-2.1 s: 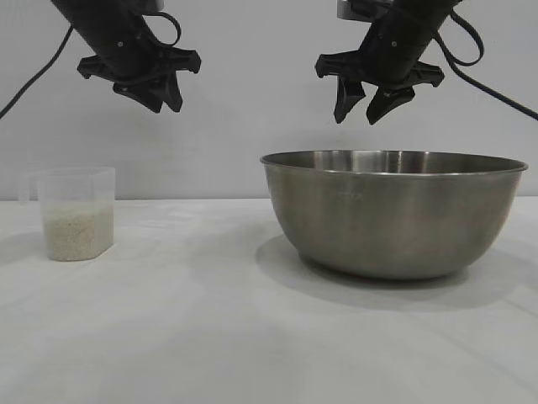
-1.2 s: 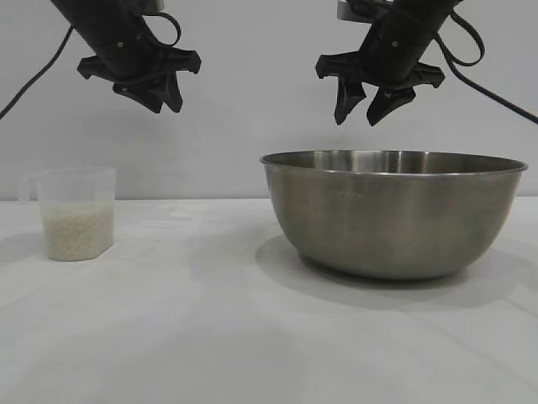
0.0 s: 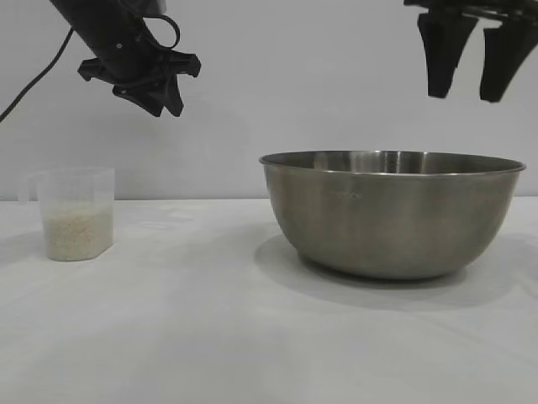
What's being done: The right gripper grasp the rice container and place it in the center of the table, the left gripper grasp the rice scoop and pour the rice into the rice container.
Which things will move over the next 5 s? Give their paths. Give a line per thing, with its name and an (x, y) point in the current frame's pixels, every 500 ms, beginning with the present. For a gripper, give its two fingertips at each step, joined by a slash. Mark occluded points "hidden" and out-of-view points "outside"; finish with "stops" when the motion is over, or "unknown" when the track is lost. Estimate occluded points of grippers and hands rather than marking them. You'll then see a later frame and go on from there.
steel bowl: (393, 210) (392, 211) (383, 215) (336, 204) (314, 210) stops
left gripper: (157, 115)/(178, 114) (157, 115)/(178, 115) (157, 116)/(177, 116) (157, 116)/(177, 116) (157, 117)/(177, 117) (157, 118)/(177, 118) (157, 119)/(177, 119) (158, 117)/(179, 116) (137, 102)/(161, 101) (71, 62)/(98, 60) (0, 69)/(3, 17)
right gripper: (437, 96)/(490, 100) (470, 171)/(522, 173) (471, 183)/(485, 183) (424, 167)/(434, 167) (403, 181)/(415, 182) outside outside outside outside outside outside

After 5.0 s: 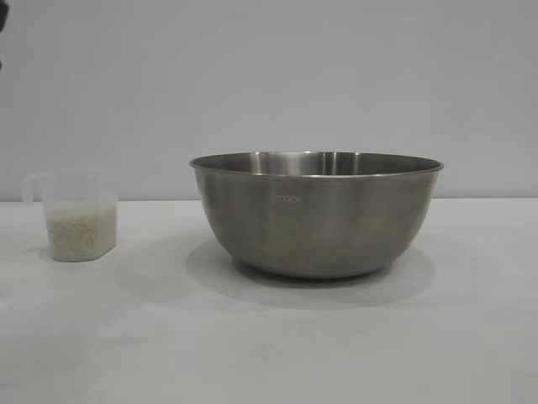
clear plastic measuring cup: (77, 212) (77, 212) (77, 212) (77, 212) (78, 213) (85, 213) (122, 156) (199, 79) (273, 115) (283, 97) (299, 76)
white rice: (79, 233) (79, 233) (79, 233) (79, 233) (80, 233) (85, 232) (120, 174) (193, 96) (263, 132) (283, 124) (305, 137)
left gripper: (0, 69)/(3, 17) outside (7, 226)/(13, 198) (24, 227)/(35, 202) (41, 219)/(57, 200) (57, 204)/(78, 192) (104, 133)/(112, 135) (200, 41)/(185, 52) (300, 66)/(283, 64) (321, 48)/(313, 58) (345, 26)/(337, 37)

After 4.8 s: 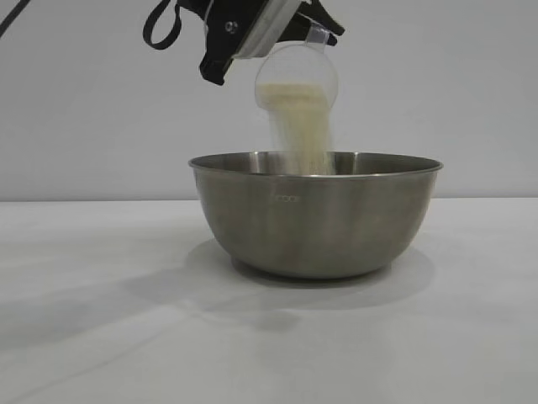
clear plastic measuring cup: (297, 80) (303, 69) (301, 64) (266, 60) (164, 99) (91, 142) (92, 192) (103, 211) (113, 211) stops
white rice: (300, 126) (315, 160) hidden hidden hidden hidden hidden hidden hidden hidden hidden
left gripper: (342, 31)/(334, 41) (351, 17)/(344, 28) (343, 12)/(333, 21) (280, 17)/(267, 16) (155, 79)/(160, 62) (66, 136)/(83, 110) (67, 181)/(83, 159) (57, 195)/(71, 186) (33, 171)/(45, 200) outside outside

